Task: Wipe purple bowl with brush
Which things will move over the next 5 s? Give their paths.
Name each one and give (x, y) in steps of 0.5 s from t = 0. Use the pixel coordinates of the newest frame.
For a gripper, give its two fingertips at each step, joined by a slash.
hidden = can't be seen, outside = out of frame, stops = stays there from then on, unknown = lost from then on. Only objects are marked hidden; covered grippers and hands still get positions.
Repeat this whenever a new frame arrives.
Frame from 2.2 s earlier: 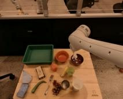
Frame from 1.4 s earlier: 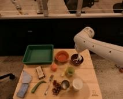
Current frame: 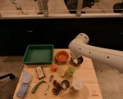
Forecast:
white dish brush: (75, 59) (72, 57) (73, 56) (75, 55) (78, 55) (79, 55) (79, 54) (80, 53) (82, 53) (86, 54) (90, 56)
robot's right gripper: (74, 59)/(74, 59) (72, 58)/(71, 58) (72, 55)/(72, 55) (76, 54)/(75, 54) (78, 55)/(78, 55) (79, 54)/(78, 55) (79, 52)/(78, 53) (80, 52)/(80, 52) (83, 51)/(83, 52) (86, 51)/(85, 52) (90, 55)/(89, 55)

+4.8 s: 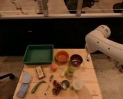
white dish brush: (89, 55) (92, 59) (92, 62) (90, 65) (88, 67) (86, 68) (85, 69) (86, 70) (87, 71) (88, 73) (89, 75)
robot's right gripper: (89, 53)/(88, 53) (92, 57)/(91, 58) (93, 61)/(92, 62) (92, 63)/(91, 64) (90, 66)/(89, 66) (87, 66)/(87, 67) (86, 68)/(85, 68) (89, 70)/(88, 70) (91, 73)/(91, 73) (94, 76)/(93, 77) (99, 85)/(98, 86)

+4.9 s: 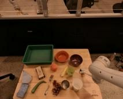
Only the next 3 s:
white dish brush: (89, 75) (89, 77) (88, 78) (87, 80) (87, 81) (86, 81) (84, 84)
robot's right gripper: (98, 84)/(98, 84) (99, 86)/(98, 87) (97, 91)/(97, 91) (96, 93)/(96, 94) (98, 90)/(95, 98) (99, 87)/outside (99, 87)/outside

